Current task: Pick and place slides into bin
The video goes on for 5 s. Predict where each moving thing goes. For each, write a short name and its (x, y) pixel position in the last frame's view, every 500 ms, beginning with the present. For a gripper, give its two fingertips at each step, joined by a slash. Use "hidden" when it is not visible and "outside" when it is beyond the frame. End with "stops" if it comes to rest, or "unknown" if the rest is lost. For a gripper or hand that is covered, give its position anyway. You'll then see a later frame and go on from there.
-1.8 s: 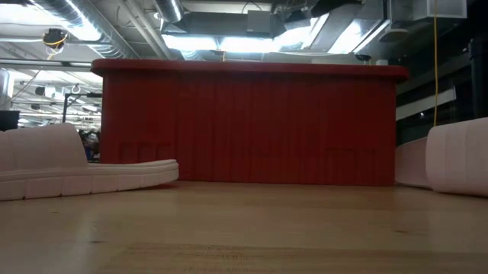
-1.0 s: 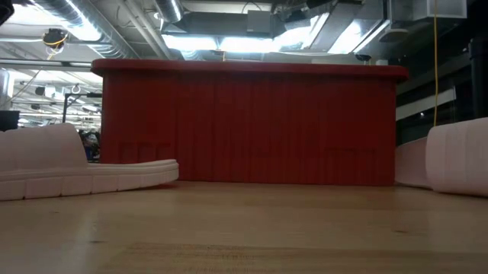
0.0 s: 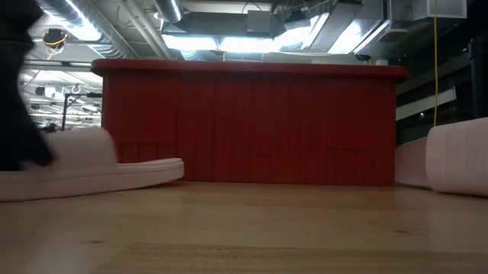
pink slide sandal: (79, 169) (87, 168) (88, 126) (148, 38) (187, 12) hidden (286, 2) hidden (299, 1) stops
left gripper: (50, 162)/(18, 167) (74, 167)/(56, 165) (68, 86)/(54, 86) (114, 5)/(101, 9) outside outside outside outside outside outside outside

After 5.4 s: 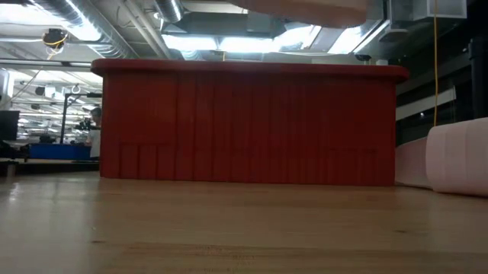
pink slide sandal: (302, 7) (300, 4) (297, 2) (273, 7) (249, 12) (237, 28) (233, 55) hidden hidden hidden hidden
right gripper: outside outside outside outside outside outside (231, 46)/(238, 48) (233, 85)/(241, 87) (236, 114)/(244, 115) (238, 129)/(246, 130) (239, 142)/(246, 143)

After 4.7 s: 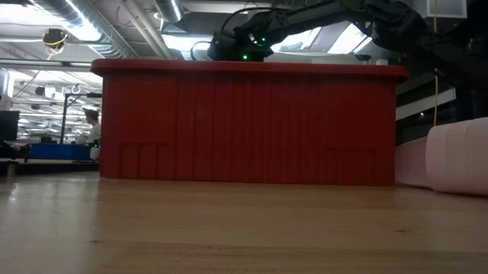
right gripper: (239, 134)/(246, 135) (239, 146)/(246, 147) (239, 149)/(246, 151) (237, 149)/(248, 151) (235, 148)/(250, 152) (236, 140)/(251, 144) (244, 111)/(255, 112) (255, 70)/(261, 67) outside outside outside

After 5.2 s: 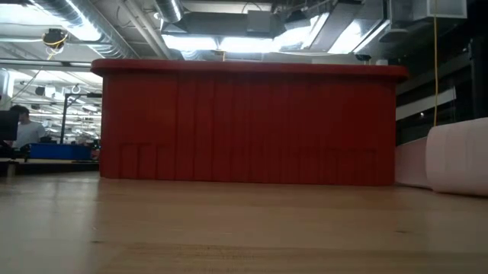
right gripper: outside outside outside outside outside outside outside outside (484, 129)/(486, 130) (477, 142)/(486, 143) (466, 165)/(486, 165)

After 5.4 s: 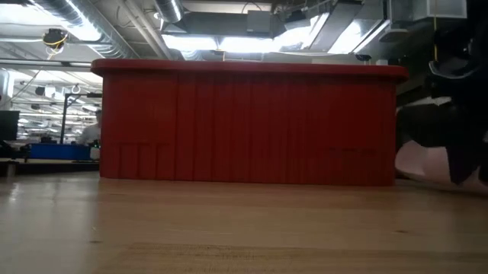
pink slide sandal: (453, 165) (458, 148) (463, 132) (466, 122) hidden hidden hidden hidden hidden hidden hidden

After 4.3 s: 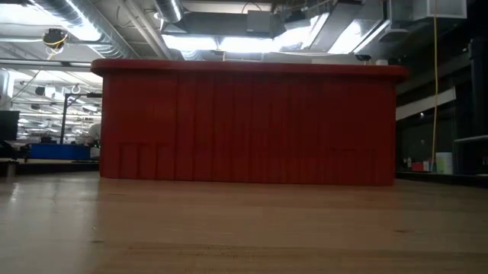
pink slide sandal: hidden hidden hidden hidden hidden hidden hidden hidden (194, 4) (194, 13) (189, 32)

